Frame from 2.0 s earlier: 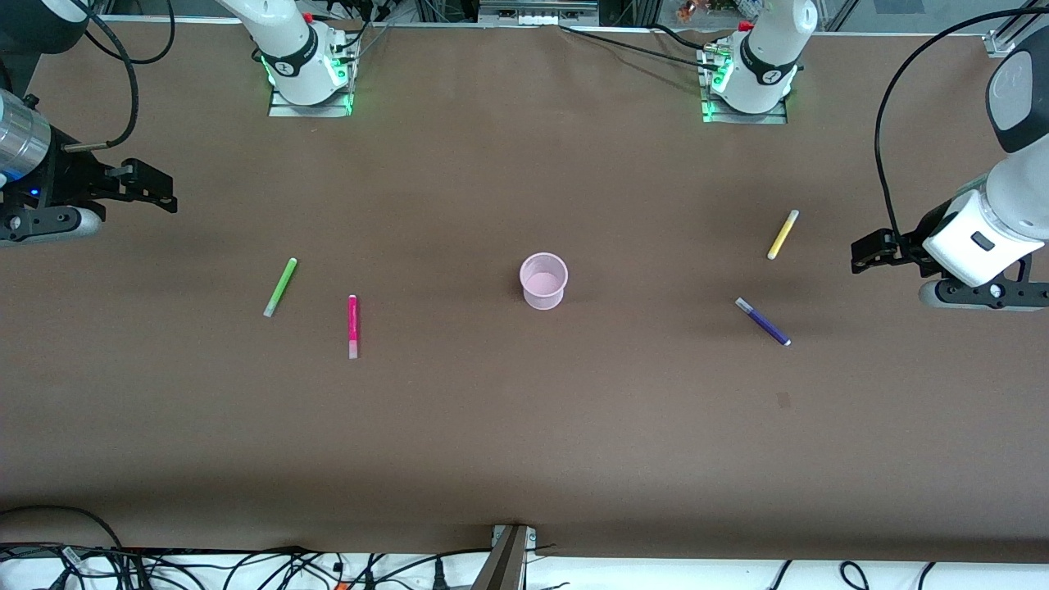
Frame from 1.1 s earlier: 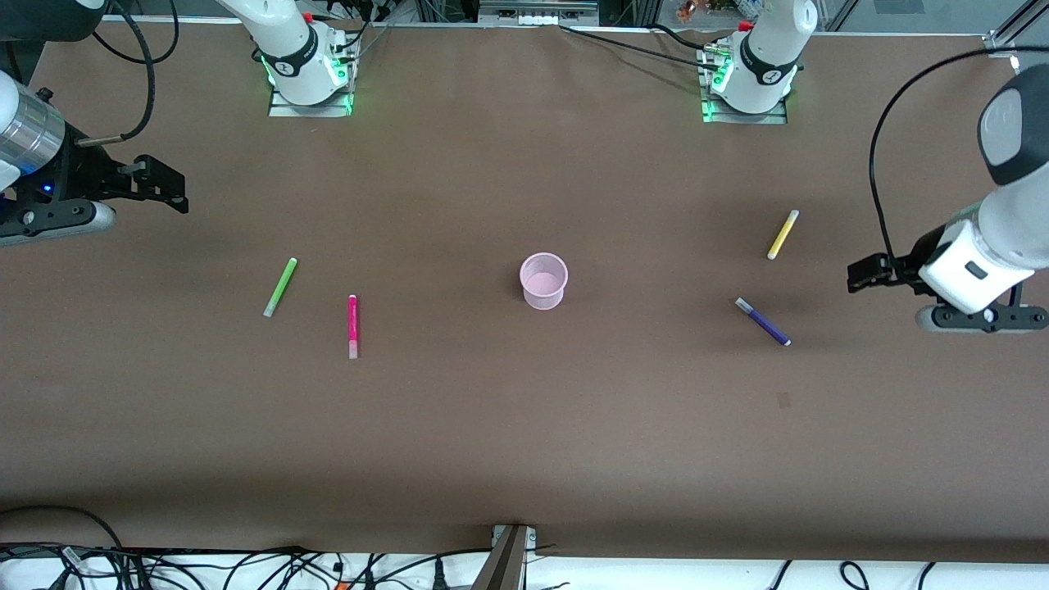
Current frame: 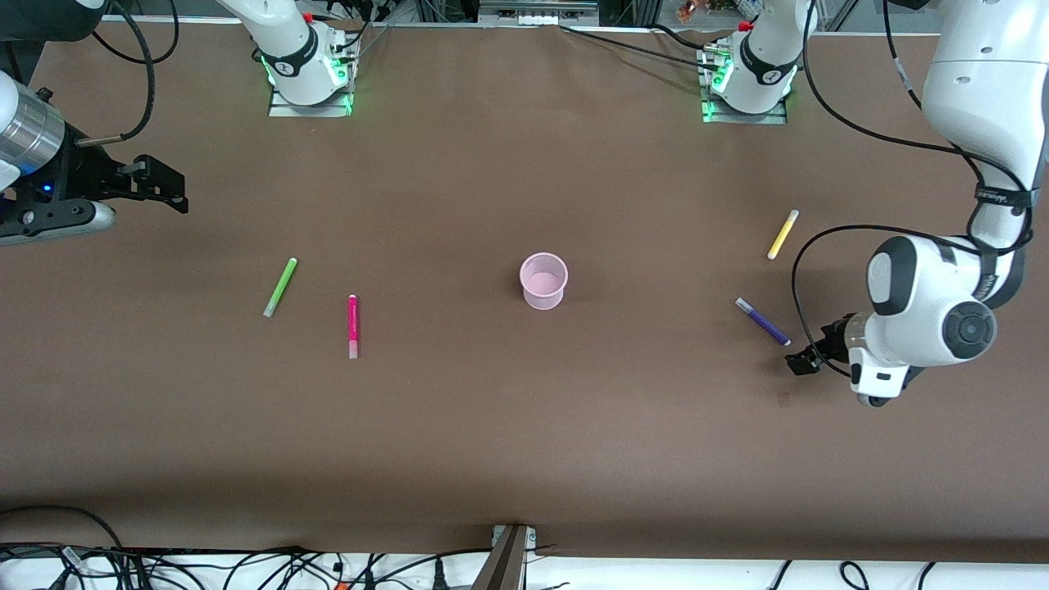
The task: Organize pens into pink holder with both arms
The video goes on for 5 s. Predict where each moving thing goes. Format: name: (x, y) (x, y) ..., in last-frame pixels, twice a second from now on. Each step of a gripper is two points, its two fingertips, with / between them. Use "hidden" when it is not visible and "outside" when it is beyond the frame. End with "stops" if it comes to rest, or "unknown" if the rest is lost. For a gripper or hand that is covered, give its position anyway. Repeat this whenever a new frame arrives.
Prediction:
purple pen: (762, 321) (762, 321) (762, 321) (761, 325) (751, 335) (700, 333) (631, 317) (590, 297) (581, 278) (568, 271) (556, 275)
robot's left gripper: (788, 361)/(821, 333) (767, 352)/(797, 325) (762, 347)/(783, 328) (768, 343)/(774, 338) (776, 358)/(782, 352) (710, 353)/(715, 346) (641, 334)/(646, 326) (600, 308)/(605, 300) (592, 277)/(596, 270) (579, 271)/(583, 264) (570, 269)/(575, 263)
robot's right gripper: (117, 218)/(183, 208) (117, 218)/(183, 208) (116, 218)/(183, 208) (116, 218)/(183, 208) (116, 218)/(182, 208) (116, 218)/(182, 208) (115, 218)/(181, 208) (161, 238)/(222, 226) (206, 275)/(261, 263) (291, 304)/(336, 297) (308, 302)/(351, 298)

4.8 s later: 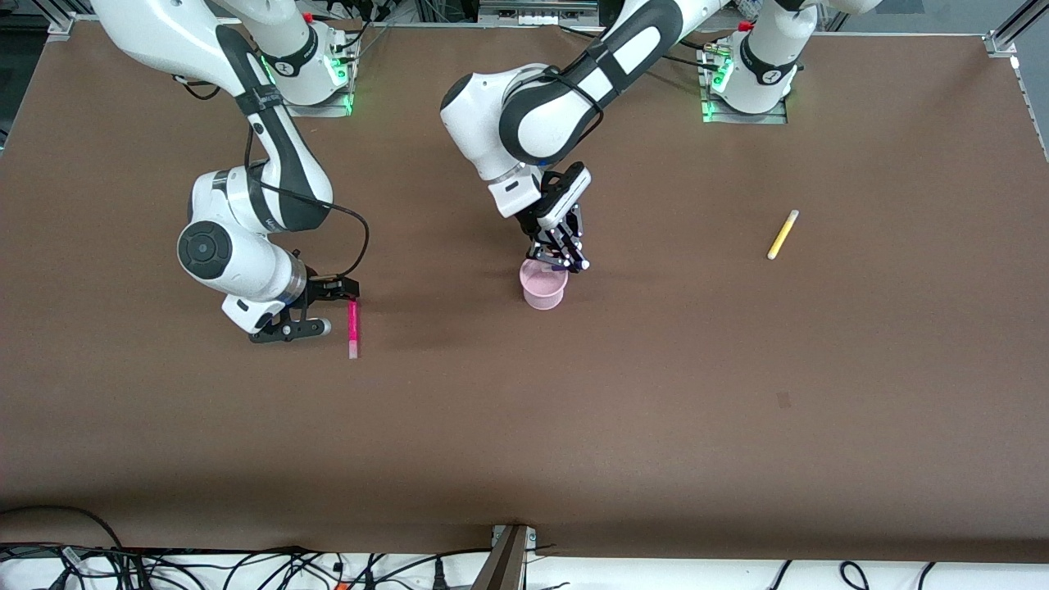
purple pen: (562, 269) (546, 285) stops
pink pen: (352, 326) (352, 326) (352, 326) (352, 325) (351, 325) (387, 302) (457, 262) (523, 230) (551, 241) (561, 251) (555, 261)
robot's left gripper: (573, 271)/(578, 264) (568, 274)/(579, 260) (569, 295)/(592, 263) (657, 317)/(695, 274) (792, 323)/(847, 299) (846, 309)/(905, 308) stops
robot's right gripper: (306, 303)/(350, 297) (318, 301)/(357, 299) (331, 299)/(356, 299) (341, 305)/(358, 305) (348, 302)/(356, 302) (388, 275)/(396, 276) (467, 219)/(473, 224) (539, 205)/(543, 213) (571, 218)/(575, 225) (576, 230)/(580, 237) (572, 240)/(576, 247)

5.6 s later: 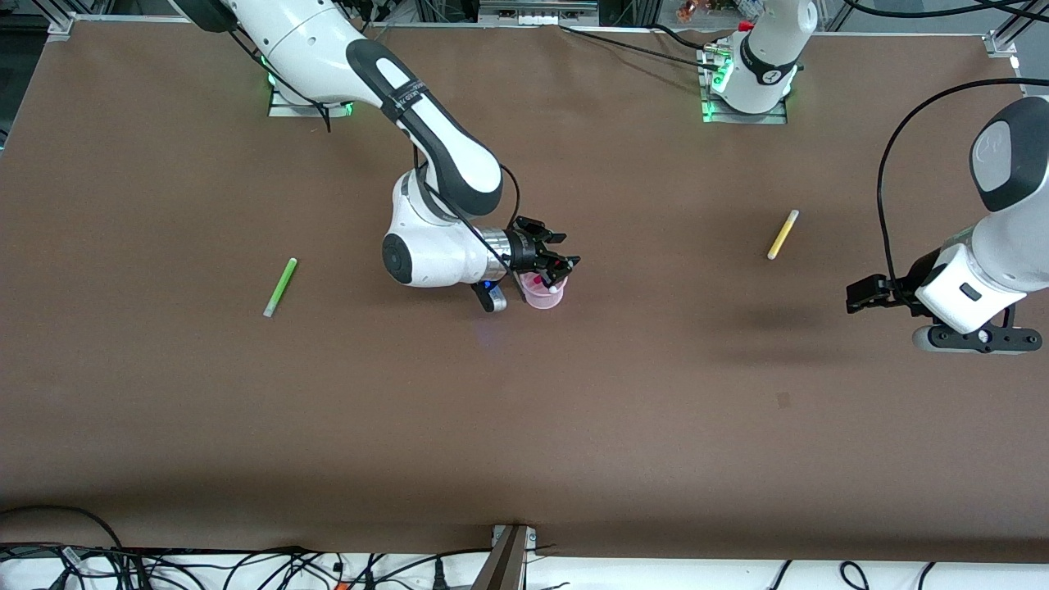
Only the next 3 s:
robot's right gripper: (563, 240)/(575, 260) (534, 242)/(566, 272) (430, 270)/(465, 298) (324, 241)/(371, 251) (221, 215)/(275, 214) (189, 184)/(249, 181) (166, 184)/(226, 177)

